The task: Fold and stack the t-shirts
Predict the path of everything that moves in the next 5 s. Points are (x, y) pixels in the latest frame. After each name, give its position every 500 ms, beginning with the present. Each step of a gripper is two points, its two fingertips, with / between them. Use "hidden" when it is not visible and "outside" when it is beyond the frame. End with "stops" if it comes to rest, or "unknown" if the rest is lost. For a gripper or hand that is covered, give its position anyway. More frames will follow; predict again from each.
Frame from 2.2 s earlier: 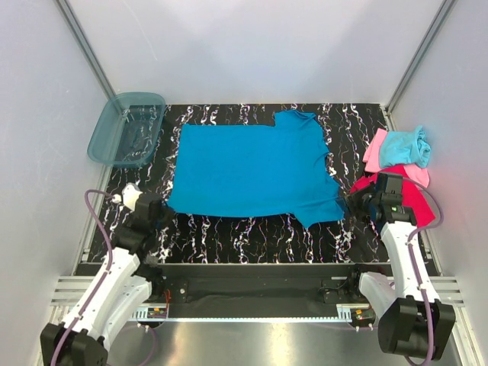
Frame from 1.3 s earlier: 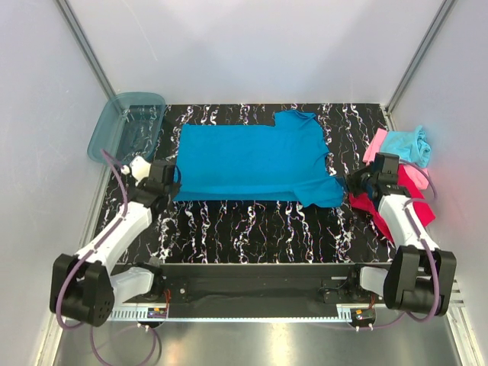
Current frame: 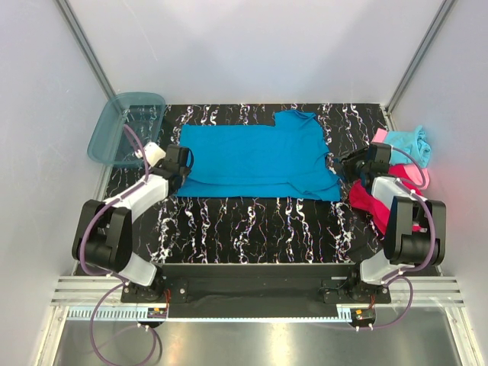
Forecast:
robot's left gripper: (173, 181)/(181, 172) (175, 174)/(184, 164) (199, 190)/(209, 184) (212, 180)/(222, 175) (216, 195)/(226, 191) stops
robot's right gripper: (333, 157)/(336, 169) (333, 138)/(339, 149) (305, 168)/(312, 177) (277, 173)/(286, 180) (268, 183)/(277, 189) (266, 179)/(274, 185) (267, 179)/(275, 185) (274, 185)/(283, 191) (273, 179)/(282, 184) (279, 183)/(288, 189) (285, 189)/(295, 195)

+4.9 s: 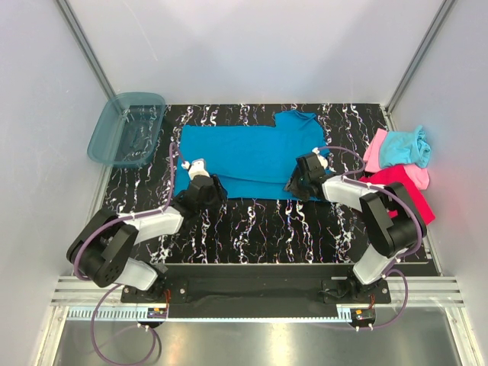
robot's right gripper: (285, 189)/(294, 195) (284, 183)/(293, 188) (300, 177)/(309, 182) (306, 186)/(316, 192) (305, 193)/(315, 198) (302, 185)/(310, 190) (303, 187)/(307, 189) (305, 183)/(305, 183) (301, 164)/(301, 164) (301, 160)/(308, 164) (301, 157)/(307, 161)

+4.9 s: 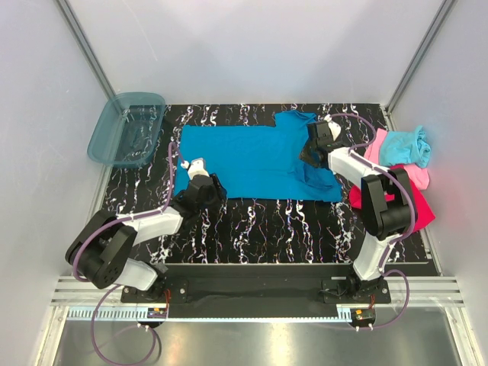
robot's right gripper: (301, 157)/(308, 161) (312, 168)/(318, 172) (320, 189)/(328, 194) (325, 189)/(333, 194) (326, 180)/(333, 185) (325, 181)/(333, 187) (329, 181)/(336, 187) (331, 182)/(331, 182) (328, 177)/(334, 182) (325, 184)/(332, 190) (325, 184)/(332, 190)

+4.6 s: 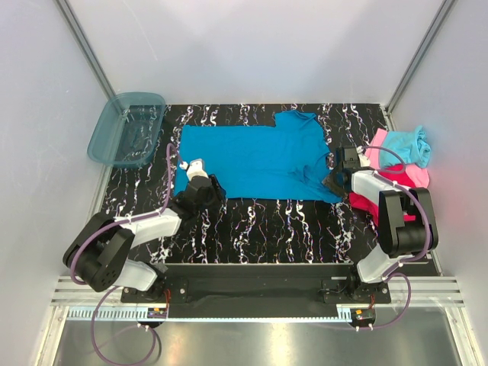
robot's right gripper: (325, 185)/(331, 191) (327, 183)/(334, 189) (331, 187)/(337, 193) (330, 188)/(337, 194) (330, 188)/(336, 193) (330, 180)/(336, 186) (330, 179)/(337, 185) (330, 174)/(336, 179) (328, 179)/(334, 185) (329, 183)/(335, 188) (330, 185)/(336, 190)

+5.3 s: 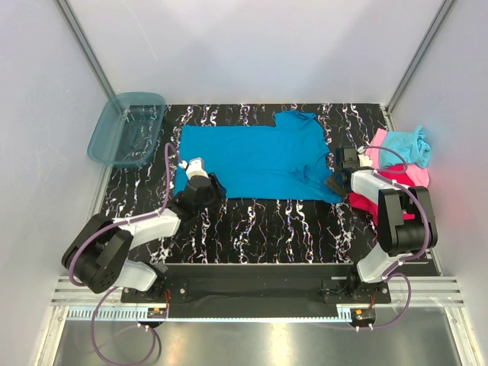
robot's right gripper: (329, 186)/(335, 191) (332, 186)/(332, 186) (334, 175)/(334, 175) (333, 171)/(333, 171) (331, 171)/(331, 171) (329, 169)/(333, 172) (327, 166)/(333, 172) (327, 166)/(333, 172) (326, 170)/(332, 176) (327, 176)/(329, 177) (328, 169)/(328, 169)

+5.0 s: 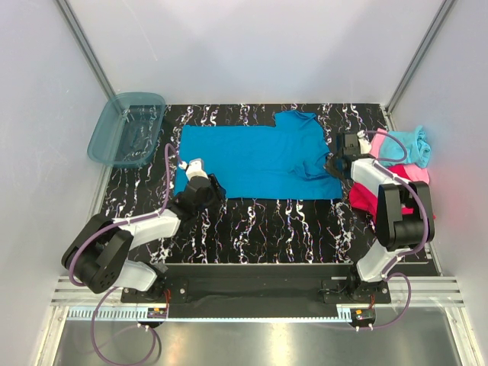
robot's left gripper: (215, 193)/(225, 191) (215, 193)/(225, 191) (215, 193)/(224, 191) (215, 193)/(224, 191) (215, 193)/(224, 191) (215, 193)/(225, 191) (216, 193)/(226, 191) (210, 189)/(221, 186) (209, 122)/(218, 115) (174, 127)/(182, 120) (171, 121)/(177, 114)
robot's right gripper: (328, 170)/(328, 170) (326, 160)/(326, 160) (325, 152)/(325, 152) (322, 146)/(325, 150) (322, 137)/(329, 144) (314, 105)/(322, 112) (306, 121)/(312, 128) (304, 119)/(310, 126) (308, 114)/(314, 121) (321, 101)/(326, 108) (318, 112)/(323, 119)

